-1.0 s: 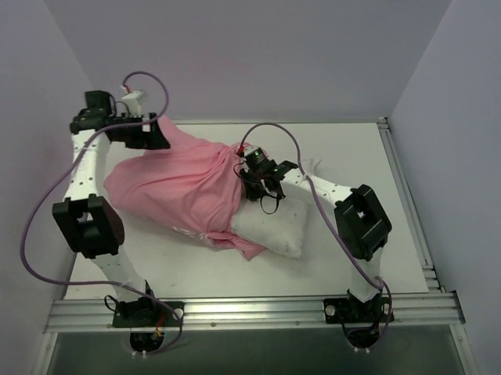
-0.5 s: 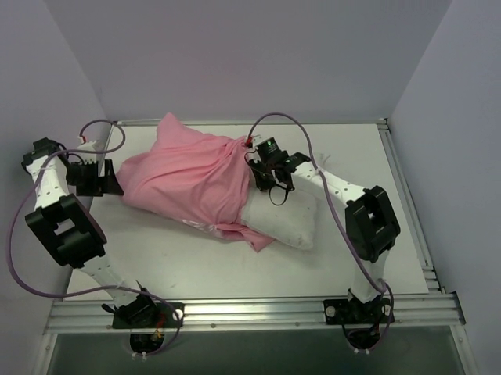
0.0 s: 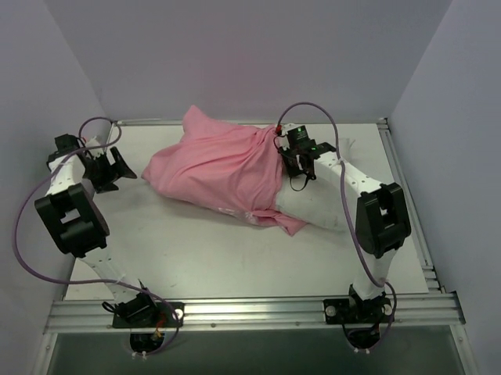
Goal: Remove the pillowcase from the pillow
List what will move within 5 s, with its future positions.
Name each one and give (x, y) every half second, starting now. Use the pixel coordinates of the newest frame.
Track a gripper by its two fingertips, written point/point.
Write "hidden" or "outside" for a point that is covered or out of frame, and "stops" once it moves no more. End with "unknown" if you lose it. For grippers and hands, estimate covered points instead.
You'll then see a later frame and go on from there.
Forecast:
pink pillowcase: (222, 168) (227, 163) (231, 162) (228, 155) (220, 140) (207, 135) (187, 133) (80, 181) (114, 164) (133, 182) (139, 187)
white pillow: (274, 176) (277, 174) (281, 174) (292, 175) (296, 171) (302, 169) (308, 167) (334, 191) (331, 181) stops
robot's left gripper: (120, 187)/(137, 176) (151, 174)/(166, 163) (159, 163)/(159, 163) (132, 145)/(132, 145) (95, 72)/(95, 72) (58, 85)/(58, 85) (21, 87)/(21, 87) outside (103, 70)/(103, 70) (144, 169)/(164, 173) (119, 199)/(144, 203)
robot's right gripper: (289, 173)/(292, 171) (293, 172)/(296, 171) (299, 170)/(302, 169) (309, 169)/(312, 168) (320, 166)/(324, 165) (344, 163)/(348, 164) (357, 166)/(361, 166) (408, 180)/(412, 181) (389, 171)/(393, 172) (368, 154)/(399, 165) (361, 165)/(394, 176)

